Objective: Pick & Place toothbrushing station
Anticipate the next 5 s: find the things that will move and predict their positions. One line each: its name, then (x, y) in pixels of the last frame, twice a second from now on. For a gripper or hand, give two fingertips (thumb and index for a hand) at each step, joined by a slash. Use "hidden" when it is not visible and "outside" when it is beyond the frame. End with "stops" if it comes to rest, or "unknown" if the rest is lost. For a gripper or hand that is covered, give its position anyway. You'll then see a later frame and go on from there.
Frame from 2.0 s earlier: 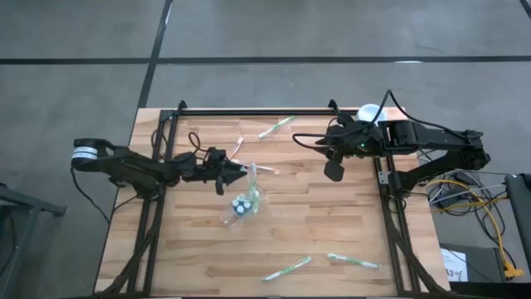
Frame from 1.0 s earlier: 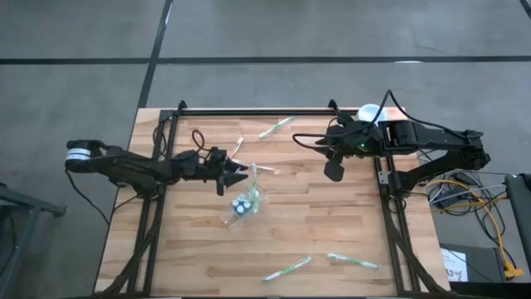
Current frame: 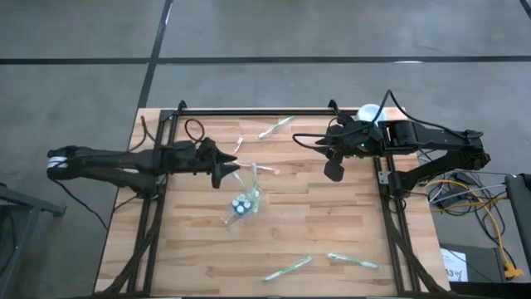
robot's left gripper: (237, 159)/(240, 166) (227, 146)/(232, 153) (225, 144)/(230, 152) (224, 140)/(229, 147) (237, 129)/(241, 135) (247, 117)/(252, 122) (253, 121)/(259, 127) (253, 126)/(258, 132) (257, 130)/(262, 135) (257, 132)/(262, 136) (256, 135)/(261, 139)

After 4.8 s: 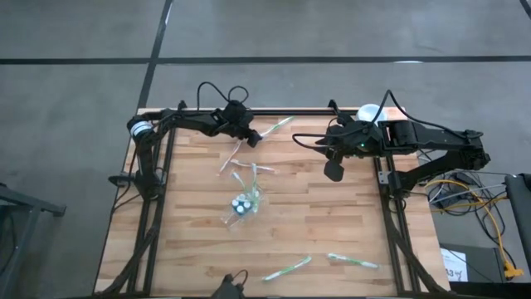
robot's left gripper: (256, 133)/(261, 137) (258, 131)/(262, 136) (254, 133)/(257, 139) (247, 131)/(250, 138) (246, 125)/(250, 132) stops
robot's right gripper: (314, 149)/(315, 144) (314, 149)/(315, 144) (314, 149)/(315, 144) (305, 123)/(308, 121) (290, 106)/(292, 106) (281, 118)/(283, 118) (284, 118)/(286, 117) (284, 122)/(286, 121) (275, 106)/(277, 105) (272, 106)/(274, 105) (267, 114)/(269, 113)

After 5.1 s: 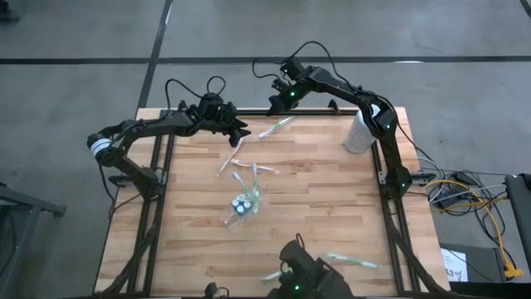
robot's right gripper: (266, 116)/(269, 115) (265, 121)/(267, 115) (268, 127)/(266, 116) (271, 132)/(270, 121) (280, 129)/(283, 118) (289, 124)/(293, 115) (290, 126)/(293, 118) (289, 129)/(293, 122) (284, 123)/(290, 118) (284, 118)/(293, 117) (285, 115)/(294, 116)

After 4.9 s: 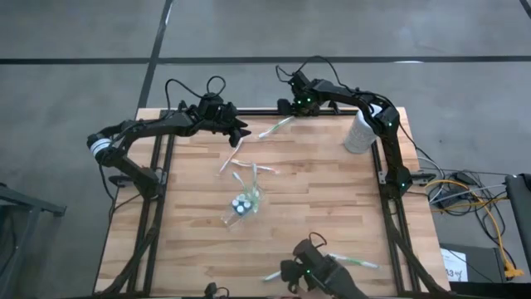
green and white toothbrush: (276, 127) (275, 130) (274, 133) (272, 136) (271, 141) (270, 144) (270, 144) (270, 144) (268, 147) (265, 151) (265, 152)
passerby's hand: outside outside outside outside outside outside outside (177, 8)/(170, 15) (257, 33)/(248, 38) (413, 65)/(399, 69) outside
robot's right gripper: (285, 115)/(293, 116) (289, 119)/(298, 120) (286, 127)/(294, 127) (286, 136)/(294, 135) (284, 144)/(292, 142) (287, 149)/(295, 145) (286, 141)/(294, 137) (285, 143)/(293, 140) (282, 149)/(290, 146) (275, 165)/(283, 162) (280, 151)/(288, 147)

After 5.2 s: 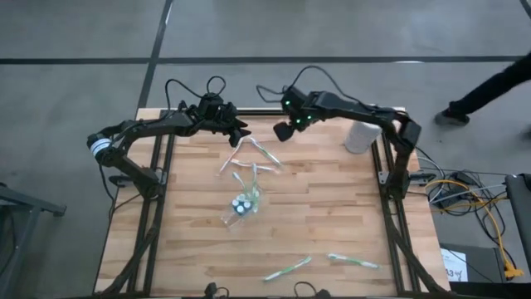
robot's left gripper: (246, 125)/(250, 132) (246, 125)/(250, 132) (246, 125)/(250, 132) (246, 125)/(250, 132) (246, 125)/(250, 132) (251, 134)/(251, 143) (258, 120)/(257, 129) (257, 118)/(257, 128) (257, 119)/(256, 129) (255, 121)/(253, 132) (247, 123)/(247, 132)
robot's right gripper: (282, 135)/(290, 130) (289, 114)/(297, 108) (319, 109)/(326, 102) (334, 122)/(339, 114) (333, 122)/(338, 113) (327, 124)/(333, 116) (324, 131)/(329, 121) stops

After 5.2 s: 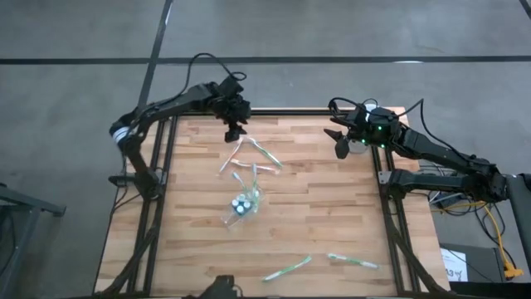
green and white toothbrush: (265, 152) (265, 152) (265, 152) (265, 152) (265, 152) (265, 152) (267, 149) (269, 145) (264, 134) (258, 123) (258, 116)
robot's left gripper: (245, 124)/(245, 133) (252, 129)/(252, 137) (253, 130)/(252, 138) (248, 136)/(246, 144) (252, 134)/(251, 142) (253, 138)/(251, 146) (252, 139)/(251, 145) (250, 138)/(250, 141) (246, 134)/(246, 134) (236, 118)/(236, 118) (232, 113)/(232, 113)

